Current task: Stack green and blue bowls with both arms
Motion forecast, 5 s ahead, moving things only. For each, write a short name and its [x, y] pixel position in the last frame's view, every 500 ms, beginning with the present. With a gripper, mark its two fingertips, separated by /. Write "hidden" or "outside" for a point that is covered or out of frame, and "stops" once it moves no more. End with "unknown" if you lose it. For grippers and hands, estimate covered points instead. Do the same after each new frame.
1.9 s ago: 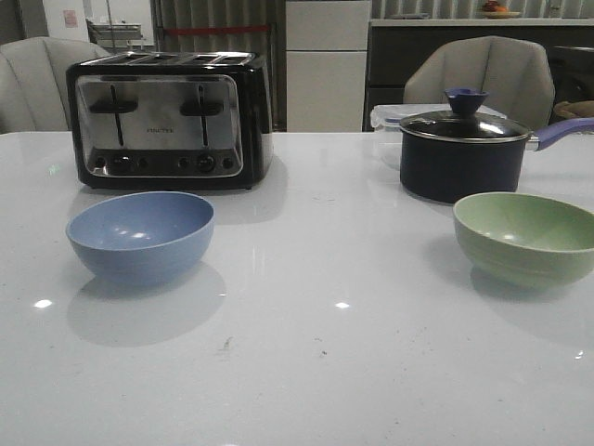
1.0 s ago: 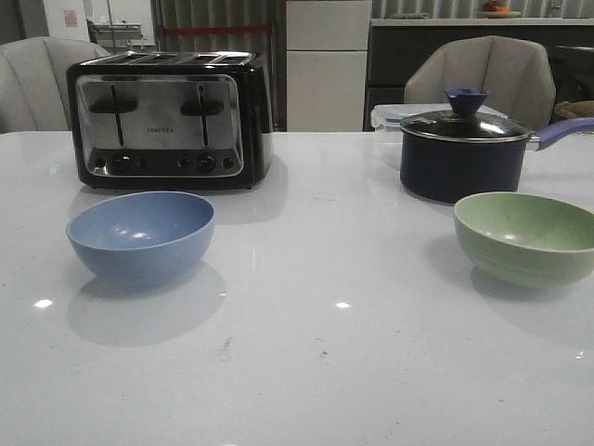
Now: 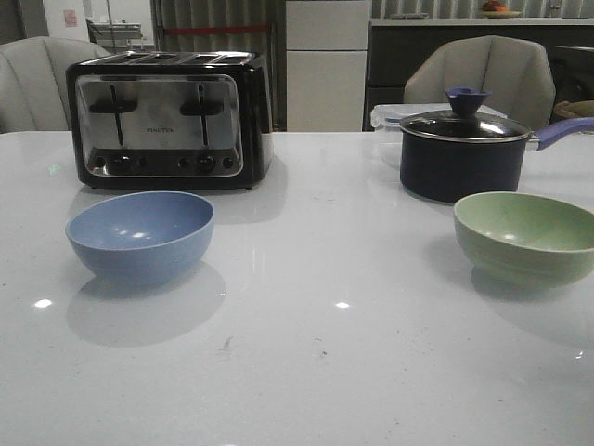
green bowl: [528, 240] [528, 240] [527, 238] [526, 236] [523, 233] [420, 261] [316, 288] [297, 293] stops
robot's left gripper: outside outside outside outside outside outside outside outside outside outside outside/[47, 174]
robot's right gripper: outside outside outside [570, 237]/outside [577, 248]/outside [411, 215]/[428, 215] [338, 282]/[362, 279] [341, 214]/[381, 207] [461, 164]/[502, 149] [534, 182]/[574, 161] [534, 184]/[574, 162]

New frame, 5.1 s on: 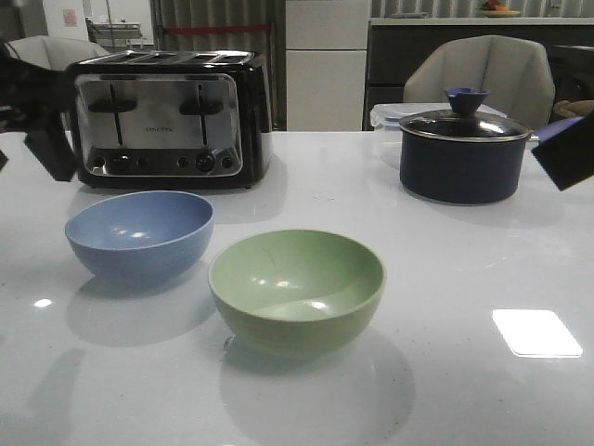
blue bowl: [140, 238] [140, 238] [142, 236] [185, 142] [285, 171] [297, 255] [297, 267] stops
robot's left gripper: [11, 182]/[67, 187] [77, 234]/[117, 237] [92, 233]/[104, 234] [132, 107]/[144, 108] [230, 161]/[242, 163] [245, 238]/[256, 241] [231, 218]/[265, 228] [83, 98]/[120, 114] outside outside outside
robot's right gripper: [534, 184]/[574, 162] [534, 184]/[574, 162] [534, 184]/[574, 162] [534, 184]/[574, 162] [534, 184]/[574, 162] [534, 184]/[574, 162] [534, 184]/[574, 162] [534, 184]/[574, 162] [534, 184]/[574, 162] [542, 193]/[562, 181] [548, 201]/[563, 193]

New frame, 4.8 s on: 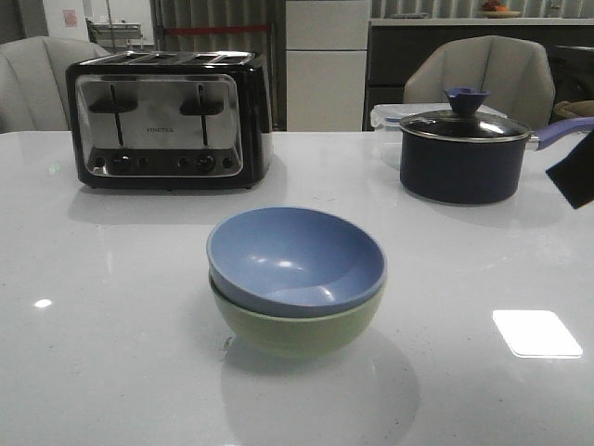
robot's right gripper: [548, 201]/[562, 192] [548, 201]/[563, 193] [548, 201]/[563, 193] [548, 201]/[563, 193] [548, 201]/[563, 193] [548, 201]/[563, 193] [549, 202]/[563, 193] outside outside outside outside

